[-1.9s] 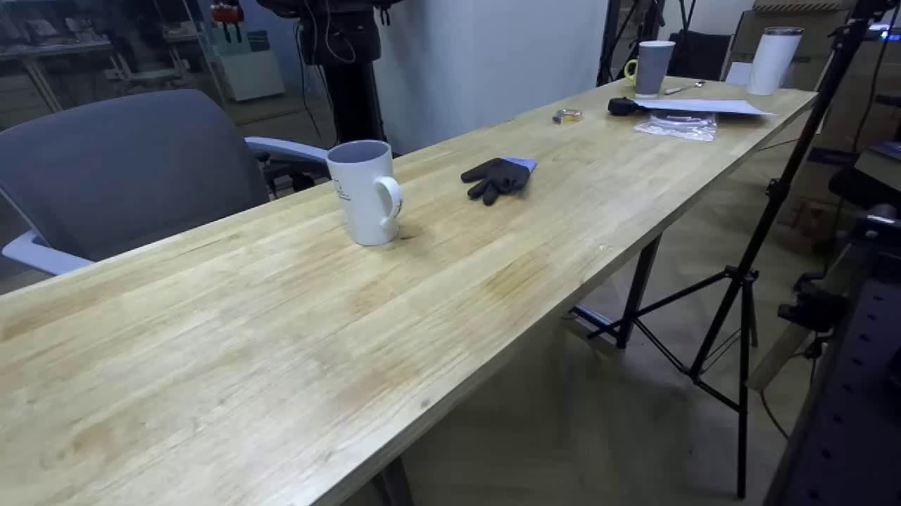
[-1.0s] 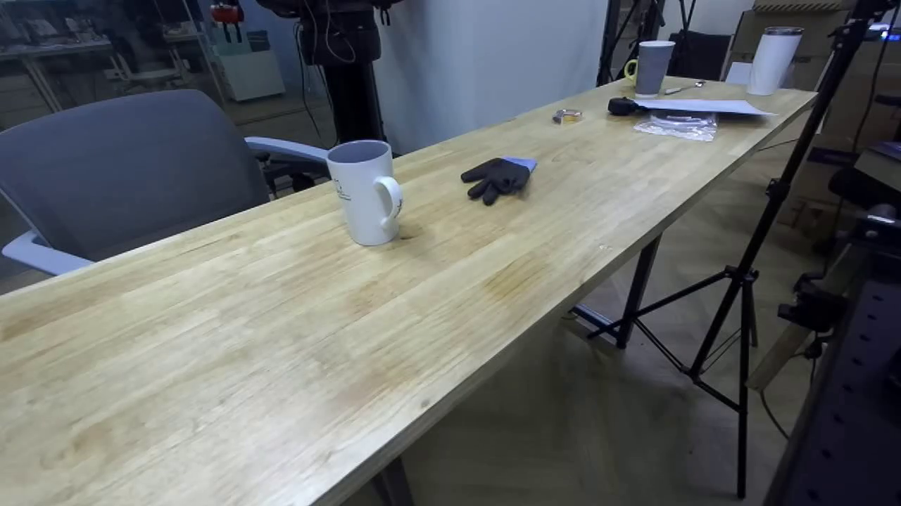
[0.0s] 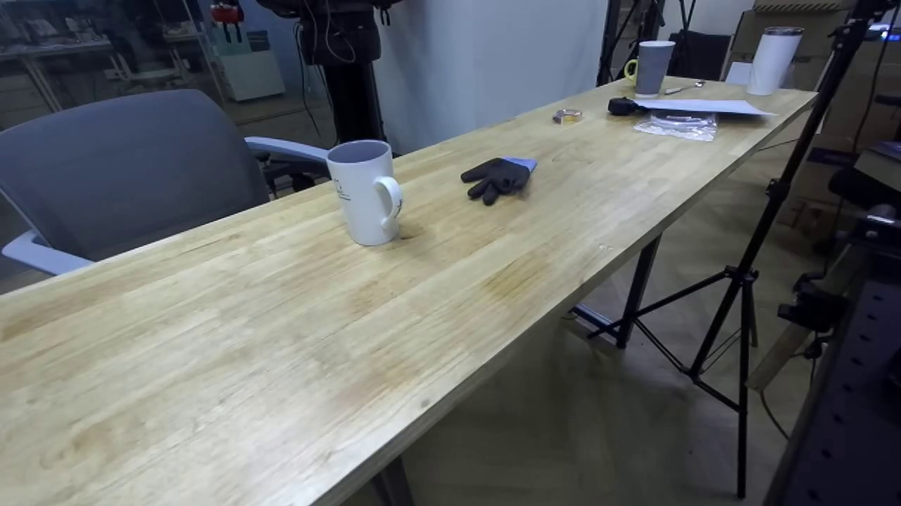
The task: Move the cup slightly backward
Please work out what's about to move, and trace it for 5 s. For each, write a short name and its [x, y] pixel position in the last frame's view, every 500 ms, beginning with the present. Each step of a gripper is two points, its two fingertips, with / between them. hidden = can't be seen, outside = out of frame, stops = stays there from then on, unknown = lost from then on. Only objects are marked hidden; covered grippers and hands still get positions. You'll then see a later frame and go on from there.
black robot gripper: outside outside outside [403, 24]/[450, 21] [391, 39]/[440, 34] [369, 68]/[419, 59] [351, 93]/[401, 80] [351, 93]/[401, 80] [349, 96]/[399, 83] [345, 115]/[393, 100] [340, 139]/[385, 121]

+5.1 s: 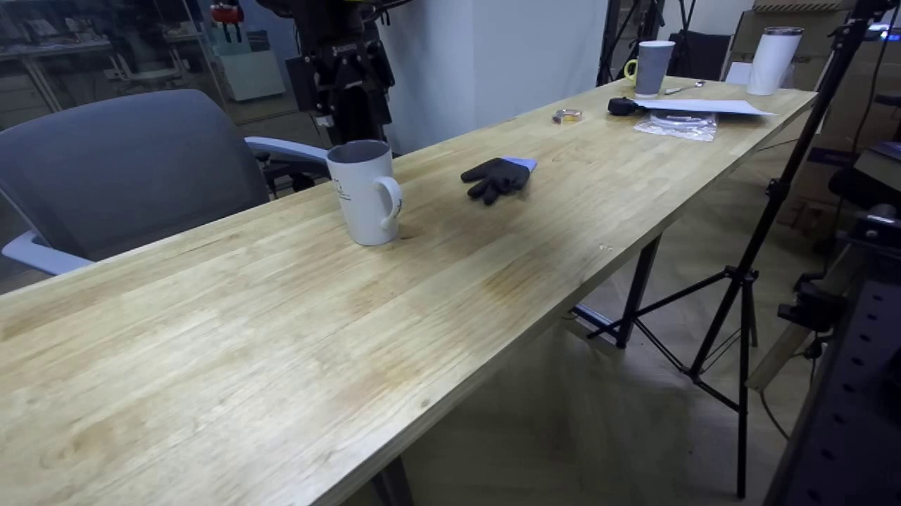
white mug with printed logo: [365, 193] [365, 193] [365, 193] [365, 193] [365, 193] [365, 193] [365, 193] [366, 189] [366, 183] [355, 165] [343, 152]
black robot gripper: [339, 142]/[384, 124] [349, 149]/[392, 128] [357, 156]/[400, 135] [360, 163]/[403, 143] [358, 172]/[400, 151] [361, 180]/[398, 161] [377, 181]/[390, 174] [383, 177]/[390, 172] [383, 169]/[390, 164] [372, 151]/[379, 147] [360, 136]/[367, 132]

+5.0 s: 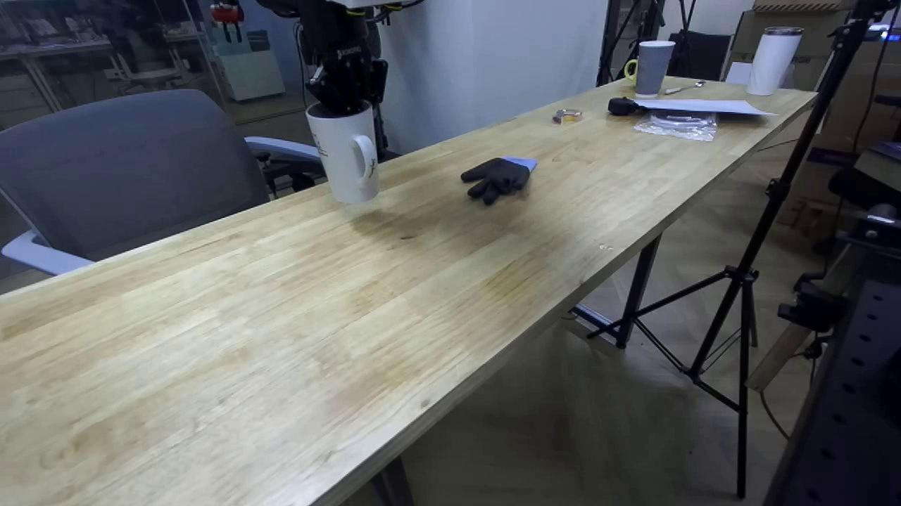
white mug with printed logo: [343, 152] [336, 162] [351, 166] [358, 186] [370, 221] [379, 229] stops
black robot gripper: [360, 136]/[367, 132] [353, 145]/[360, 141] [369, 146]/[376, 142] [378, 165]/[385, 160] [389, 200]/[396, 195] [394, 209]/[401, 205] [394, 209]/[401, 205] [381, 213]/[418, 192] [361, 186]/[405, 154] [333, 141]/[383, 109] [324, 112]/[377, 82]

